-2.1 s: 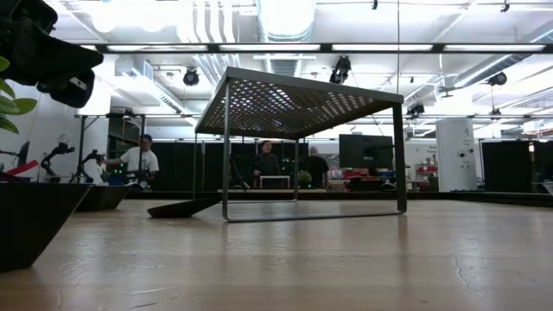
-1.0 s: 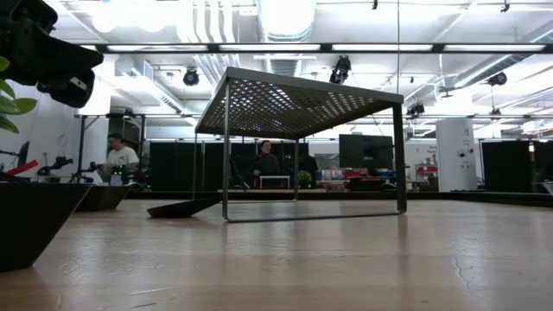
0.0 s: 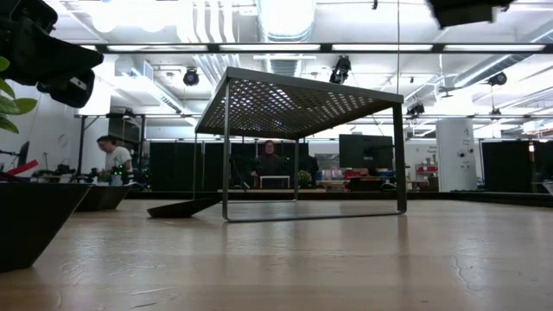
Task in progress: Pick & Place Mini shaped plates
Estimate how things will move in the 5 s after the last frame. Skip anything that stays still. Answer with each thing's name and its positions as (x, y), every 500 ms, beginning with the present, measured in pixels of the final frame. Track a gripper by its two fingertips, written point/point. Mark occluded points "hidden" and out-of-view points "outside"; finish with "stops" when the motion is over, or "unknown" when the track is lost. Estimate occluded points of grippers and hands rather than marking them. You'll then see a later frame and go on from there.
small shallow black plate: (462, 13) (384, 28) (330, 39) (308, 63) (301, 95) (301, 109) stops
robot's right gripper: (499, 2)/(499, 2) (407, 27)/(407, 27) (350, 38)/(350, 37) (319, 61)/(319, 61) (308, 88)/(308, 88) (307, 97)/(307, 97) (308, 103)/(307, 102) (317, 99)/(313, 94) (365, 81)/(359, 80) (457, 22)/(443, 26) outside

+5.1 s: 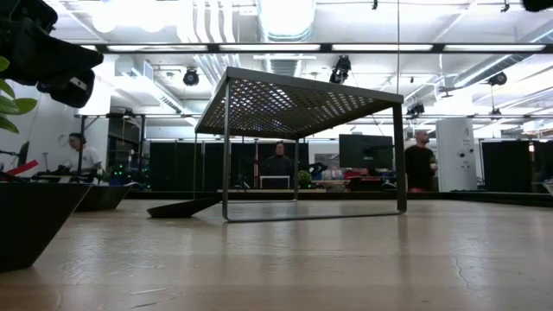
black octagonal dish: hidden hidden hidden hidden hidden (551, 212) (545, 214) (525, 182) (447, 70) (331, 6) (260, 28)
robot's right gripper: outside outside outside outside outside outside outside outside (531, 23)/(530, 23) outside (272, 9)/(272, 9)

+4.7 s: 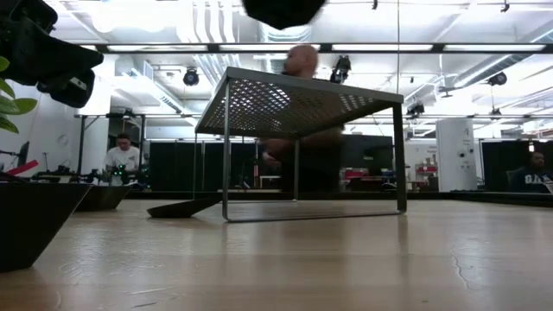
black octagonal dish: (283, 3) (245, 45) (248, 86) (250, 102) stops
robot's right gripper: outside (262, 32)/(262, 32) (251, 84)/(251, 84) (249, 94)/(249, 94) (250, 97)/(250, 97) (249, 77)/(246, 74) (301, 15)/(292, 17) outside outside outside outside

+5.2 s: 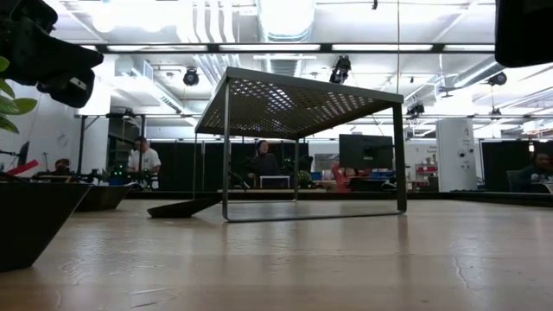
dark scalloped dish: (551, 194) (551, 194) (550, 194) (466, 142) (328, 55) (246, 15) (249, 44) (251, 73) (253, 91) (253, 95) (253, 98)
robot's right gripper: outside outside outside outside outside outside (266, 54)/(266, 54) (257, 78)/(257, 78) (261, 86)/(261, 86) stops

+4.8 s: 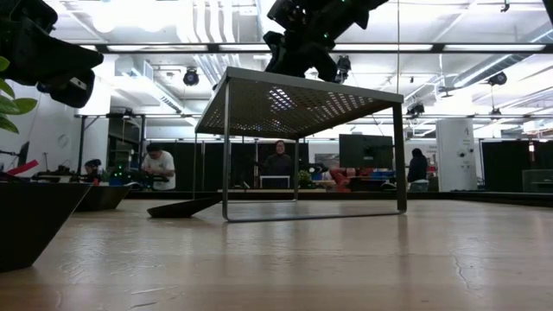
robot's right gripper: (259, 85)/(259, 85) (262, 88)/(260, 86) (275, 45)/(272, 46) outside outside (421, 23)/(421, 23) (448, 49)/(448, 49) (459, 72)/(459, 72) (449, 71)/(449, 71) stops

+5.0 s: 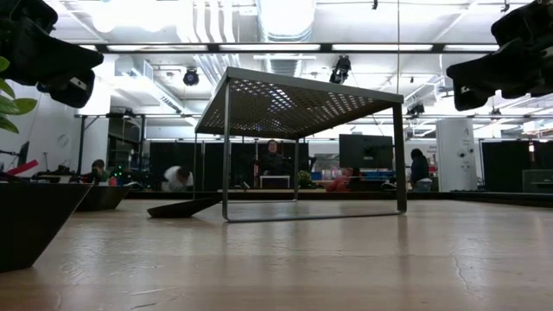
robot's left gripper: (97, 59)/(97, 59) (97, 59)/(97, 59) (100, 60)/(100, 60) (106, 35)/(106, 35) (119, 22)/(119, 20) (134, 34)/(132, 17) (111, 86)/(108, 81) (79, 137)/(74, 139) (82, 160)/(77, 164) (81, 177)/(75, 182) (76, 189)/(70, 194)

